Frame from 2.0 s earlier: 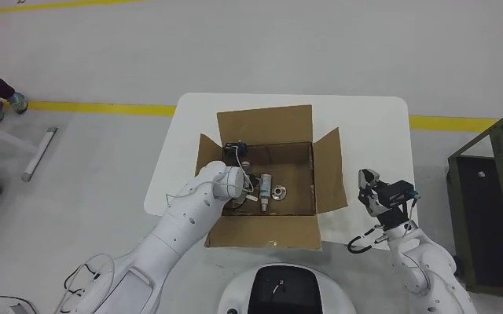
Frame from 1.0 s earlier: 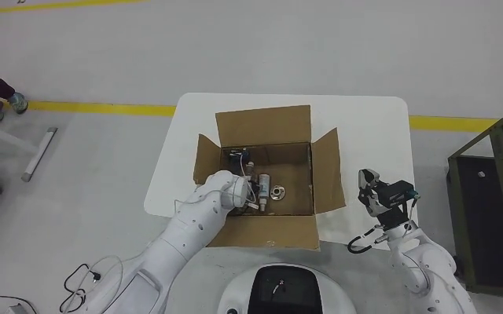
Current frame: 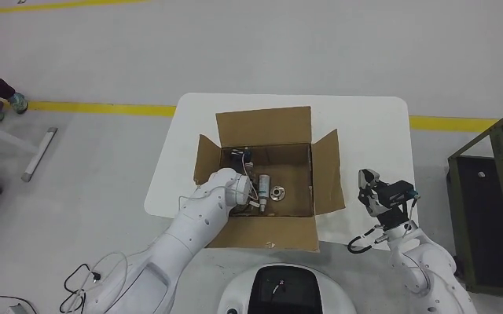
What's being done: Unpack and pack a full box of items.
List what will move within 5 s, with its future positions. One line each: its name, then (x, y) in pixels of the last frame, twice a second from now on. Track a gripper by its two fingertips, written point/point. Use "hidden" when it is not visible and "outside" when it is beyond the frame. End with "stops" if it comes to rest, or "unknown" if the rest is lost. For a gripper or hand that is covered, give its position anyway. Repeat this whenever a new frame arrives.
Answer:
open cardboard box: (266, 181) (266, 180) (266, 180) (266, 178) (266, 177) (266, 177) (266, 177) (267, 176) (286, 175) (301, 175) (307, 173)
clear plastic water bottle: (247, 187) (248, 186) (248, 185) (250, 180) (254, 178) (255, 176) (247, 164) (237, 159) (226, 158) (218, 157) (220, 161)
small white spray bottle: (264, 192) (266, 192) (265, 192) (264, 189) (265, 188) (264, 188) (264, 188) (263, 188) (281, 189) (295, 190) (299, 188)
round metal flange: (277, 193) (277, 193) (277, 192) (277, 191) (277, 191) (277, 191) (277, 191) (277, 190) (295, 190) (310, 189) (313, 188)
robot's left gripper: (239, 184)/(256, 186) (231, 182)/(264, 187) (236, 183)/(259, 187) (242, 177)/(258, 179) (247, 175)/(264, 179) (248, 172)/(265, 177) (239, 161)/(257, 164) (229, 156)/(247, 159) (216, 147)/(234, 148) (212, 159)/(231, 160) (215, 162)/(233, 164)
robot's right gripper: (358, 170)/(358, 170) (358, 170)/(358, 170) (358, 170)/(358, 170) (358, 170)/(358, 170) (349, 190)/(378, 174) (329, 233)/(355, 202) (309, 216)/(331, 197) (317, 197)/(318, 197) (346, 187)/(346, 187) (358, 187)/(358, 187) (358, 187)/(359, 187)

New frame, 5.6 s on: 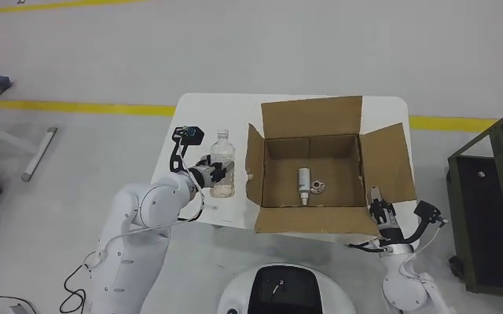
open cardboard box: (314, 172) (318, 172) (323, 171) stops
clear plastic water bottle: (222, 165) (216, 173) (210, 181) (211, 184) (207, 187) (207, 187) (210, 191) stops
robot's left gripper: (215, 162)/(233, 164) (212, 170)/(230, 171) (202, 176)/(219, 179) (203, 178)/(220, 181) (200, 182)/(216, 186) (199, 183)/(215, 186) (203, 187)/(217, 192) (203, 186)/(218, 190) (203, 185)/(219, 190) (194, 179)/(227, 190) (181, 160)/(219, 166)
robot's right gripper: (372, 186)/(372, 186) (374, 188)/(374, 188) (384, 190)/(384, 190) (384, 190)/(385, 190) (387, 191)/(387, 191) (387, 190)/(387, 190) (384, 190)/(385, 190) (385, 189)/(385, 189) (381, 184)/(388, 191) (379, 183)/(393, 194) (401, 184)/(414, 195)

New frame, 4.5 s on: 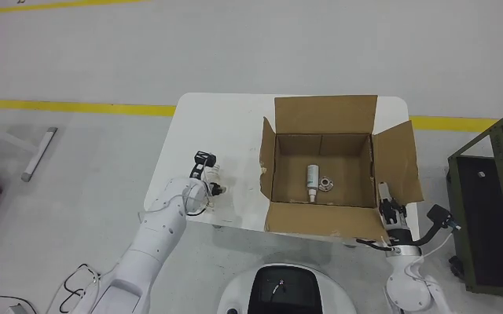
robot's left gripper: (194, 180)/(227, 190) (182, 162)/(220, 168) (177, 138)/(220, 143) (179, 137)/(223, 143) (179, 137)/(223, 143) (185, 136)/(227, 144) (239, 128)/(281, 158) (252, 129)/(294, 163) (252, 129)/(294, 164) (252, 129)/(294, 163) (262, 127)/(304, 165)
robot's right gripper: (379, 183)/(392, 194) (399, 184)/(412, 195) (463, 183)/(467, 195) (416, 186)/(416, 186) (372, 184)/(373, 184) (394, 186)/(394, 186) (413, 188)/(413, 188) stops

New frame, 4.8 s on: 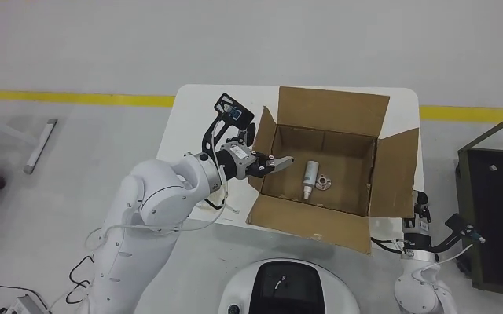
robot's left gripper: (252, 129)/(294, 164) (304, 140)/(340, 184) (301, 150)/(340, 175) (301, 150)/(340, 175) (301, 150)/(340, 175) (295, 158)/(334, 180) (291, 161)/(327, 181) stops
robot's right gripper: (412, 189)/(412, 189) (412, 189)/(412, 189) (411, 189)/(411, 189) (385, 171)/(385, 171) (373, 167)/(374, 168) (408, 183)/(409, 183) (417, 187)/(417, 187) stops

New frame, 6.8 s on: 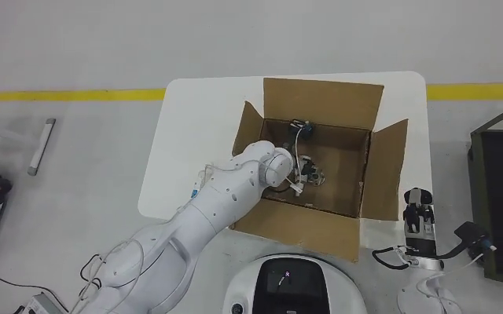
open cardboard box: (311, 166) (311, 166) (312, 166) (312, 165) (313, 165) (313, 165) (313, 165) (313, 165) (310, 162) (319, 160) (322, 160)
small white spray bottle: (303, 175) (303, 175) (303, 174) (304, 173) (311, 168) (326, 164) (329, 155) (328, 140) (307, 129) (290, 126) (262, 132)
robot's left gripper: (286, 154)/(323, 172) (286, 158)/(319, 173) (292, 161)/(315, 172) (295, 164)/(312, 172) (308, 158)/(319, 164) (324, 156)/(336, 163) (330, 145)/(343, 153) (327, 128)/(342, 137) (303, 116)/(319, 123) (286, 112)/(303, 119) (247, 101)/(265, 106)
robot's right gripper: (414, 187)/(414, 187) (414, 187)/(414, 187) (414, 187)/(414, 187) (414, 187)/(414, 187) (414, 187)/(414, 187) (401, 199)/(410, 200) (379, 237)/(397, 220) (355, 219)/(377, 209) (377, 198)/(377, 198) (393, 189)/(394, 189) (400, 190)/(414, 189)

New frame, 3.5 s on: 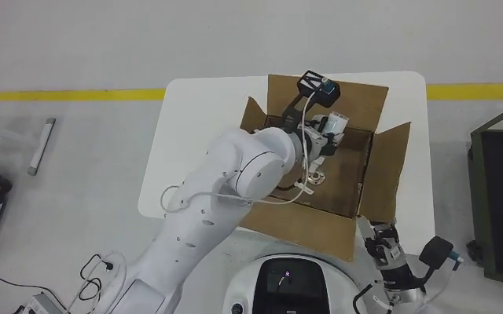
open cardboard box: (313, 165) (310, 162) (319, 160) (322, 160) stops
small white spray bottle: (328, 140) (307, 129) (290, 126) (262, 132) (234, 138) (218, 141) (218, 141) (212, 148) (206, 167) (213, 184) (218, 188)
round metal flange: (316, 177) (315, 173) (321, 171) stops
robot's left gripper: (327, 128)/(342, 137) (303, 116)/(319, 123) (286, 112)/(303, 119) (247, 101)/(265, 106) (212, 118)/(228, 122) (211, 129)/(226, 133) (211, 129)/(226, 133) (211, 133)/(225, 137) (199, 159)/(212, 163) (211, 177)/(223, 181) (214, 180)/(226, 184)
robot's right gripper: (355, 219)/(377, 209) (377, 198)/(377, 198) (393, 189)/(394, 189) (400, 190)/(414, 189) (419, 202)/(434, 199) (433, 200)/(447, 199) (454, 202)/(477, 197) (467, 194)/(484, 191) (469, 190)/(469, 190) stops

